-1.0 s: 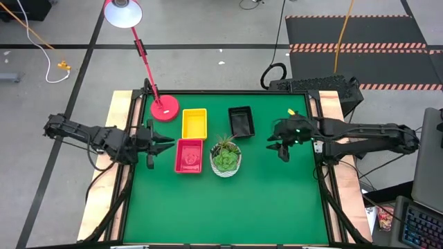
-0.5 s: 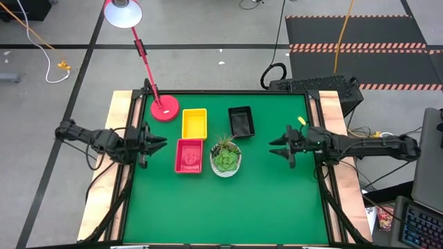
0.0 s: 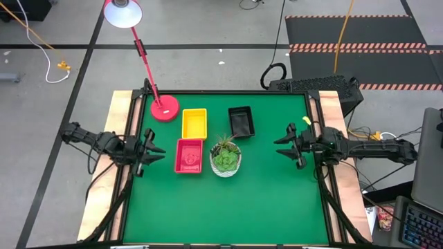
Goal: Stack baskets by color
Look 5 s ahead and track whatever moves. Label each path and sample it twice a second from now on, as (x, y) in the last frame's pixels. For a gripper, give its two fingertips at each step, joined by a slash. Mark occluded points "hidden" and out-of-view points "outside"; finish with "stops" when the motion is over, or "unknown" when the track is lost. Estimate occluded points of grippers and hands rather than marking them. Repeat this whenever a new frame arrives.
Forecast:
robot's left gripper: (165, 152)/(164, 156) (169, 150)/(168, 154) (172, 148)/(172, 152) (173, 144)/(173, 148) (173, 139)/(173, 143) stops
robot's right gripper: (276, 150)/(274, 143) (276, 152)/(274, 144) (274, 154)/(272, 147) (273, 157)/(271, 150) (272, 150)/(272, 144) (272, 155)/(272, 151) (275, 152)/(275, 152) (280, 152)/(280, 152) stops

